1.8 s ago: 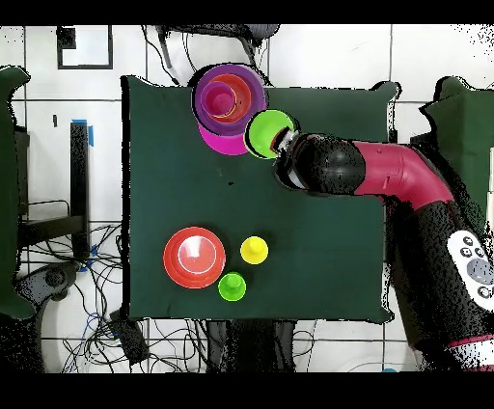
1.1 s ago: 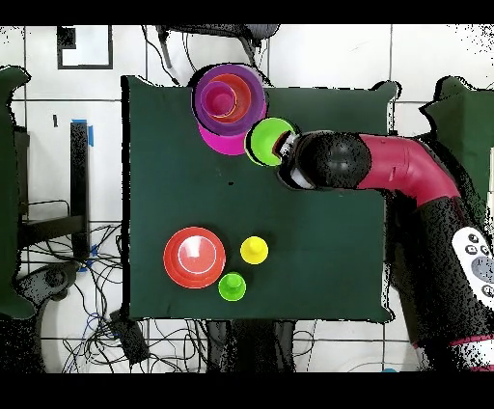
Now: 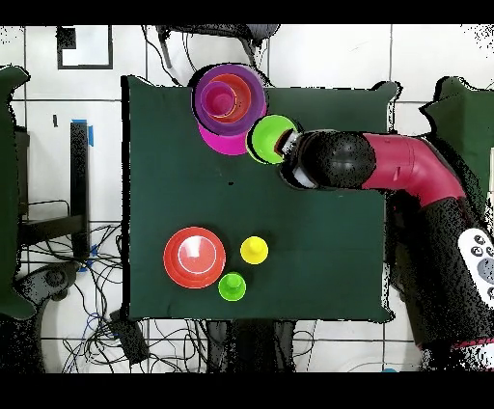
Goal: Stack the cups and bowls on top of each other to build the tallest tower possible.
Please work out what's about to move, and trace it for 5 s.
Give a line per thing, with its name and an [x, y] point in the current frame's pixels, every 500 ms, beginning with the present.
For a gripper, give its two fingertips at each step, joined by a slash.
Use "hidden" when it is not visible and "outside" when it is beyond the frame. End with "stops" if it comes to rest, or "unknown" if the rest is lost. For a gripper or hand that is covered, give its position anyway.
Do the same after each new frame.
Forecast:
green bowl: [273, 140] [269, 138] [260, 132] [245, 118] [232, 99] [224, 83] [222, 80] [222, 81] [221, 81] [219, 82] [211, 82]
gripper: [292, 150]/[292, 150] [291, 148]/[291, 148] [282, 142]/[282, 142] [266, 125]/[266, 125] [253, 108]/[253, 108] [243, 91]/[243, 91] [243, 88]/[243, 88] [242, 91]/[242, 91] [242, 91]/[242, 91] [241, 91]/[241, 91] [233, 90]/[233, 90]

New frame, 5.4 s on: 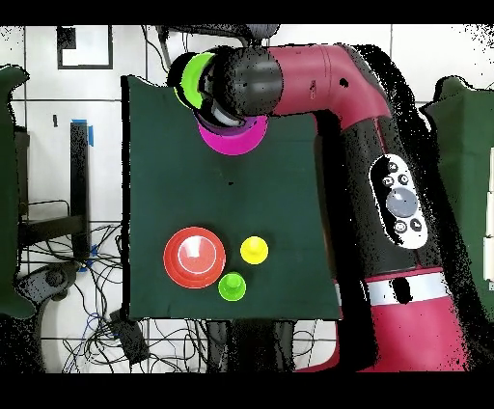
green bowl: [205, 82] [205, 82] [206, 83] [210, 83] [214, 85] [215, 89] [214, 93] stops
gripper: [228, 90]/[228, 90] [228, 91]/[228, 91] [228, 91]/[228, 91] [232, 92]/[232, 92] [237, 92]/[237, 92] [236, 96]/[236, 96] [235, 101]/[235, 102] [227, 98]/[243, 107] [228, 98]/[245, 107] [232, 97]/[248, 106] [235, 97]/[251, 106]

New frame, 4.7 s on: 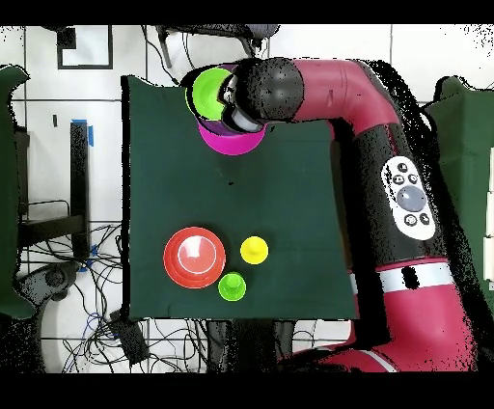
green bowl: [214, 94] [214, 94] [214, 94] [214, 94] [215, 94] [216, 94] [216, 94] [216, 94] [216, 94] [219, 95] [224, 98]
gripper: [233, 97]/[249, 106] [235, 97]/[251, 106] [235, 97]/[251, 106] [236, 96]/[252, 105] [238, 96]/[254, 105] [239, 96]/[255, 105] [239, 96]/[255, 105] [239, 96]/[255, 105] [239, 96]/[255, 106] [241, 97]/[256, 106] [247, 97]/[263, 106]

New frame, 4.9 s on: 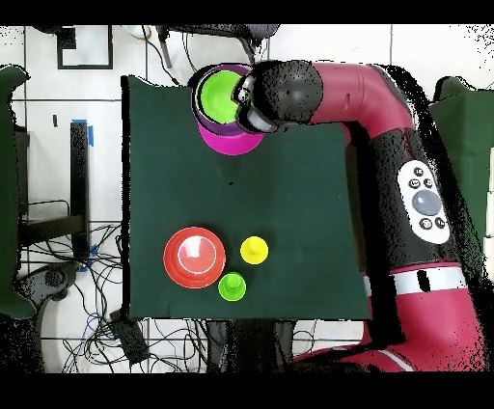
gripper: [244, 97]/[260, 106] [248, 97]/[264, 106] [244, 94]/[260, 103] [218, 86]/[236, 95] [209, 77]/[228, 87] [223, 84]/[242, 94] [239, 112]/[257, 122] [252, 132]/[268, 140] [260, 155]/[275, 162] [263, 178]/[277, 184] [265, 199]/[278, 206]

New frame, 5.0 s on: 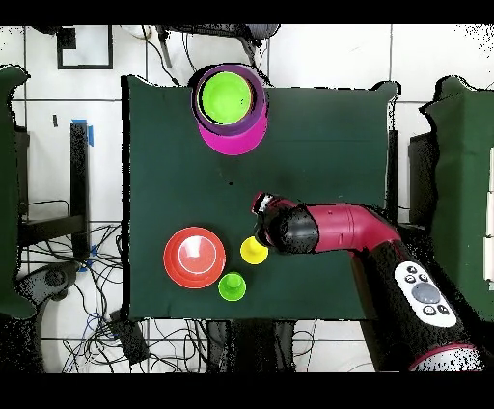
gripper: [265, 200]/[279, 207] [272, 207]/[285, 214] [275, 215]/[288, 222] [270, 227]/[283, 234] [262, 239]/[276, 245] [255, 248]/[269, 254] [245, 252]/[259, 258] [239, 262]/[254, 267] [240, 266]/[254, 271] [240, 272]/[254, 278] [243, 273]/[256, 279]

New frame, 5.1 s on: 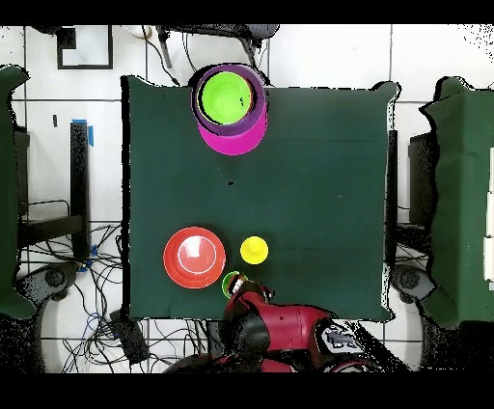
green cup: [235, 286] [234, 288] [227, 296] [224, 301] [225, 301] [225, 301] [225, 301] [225, 301] [224, 302] [218, 306] [217, 307]
gripper: [244, 274]/[257, 280] [243, 278]/[255, 284] [243, 278]/[256, 284] [245, 277]/[258, 284] [249, 276]/[262, 283] [245, 280]/[259, 287] [234, 292]/[247, 299] [226, 303]/[239, 309] [222, 307]/[235, 313] [223, 318]/[229, 321] [226, 321]/[226, 321]

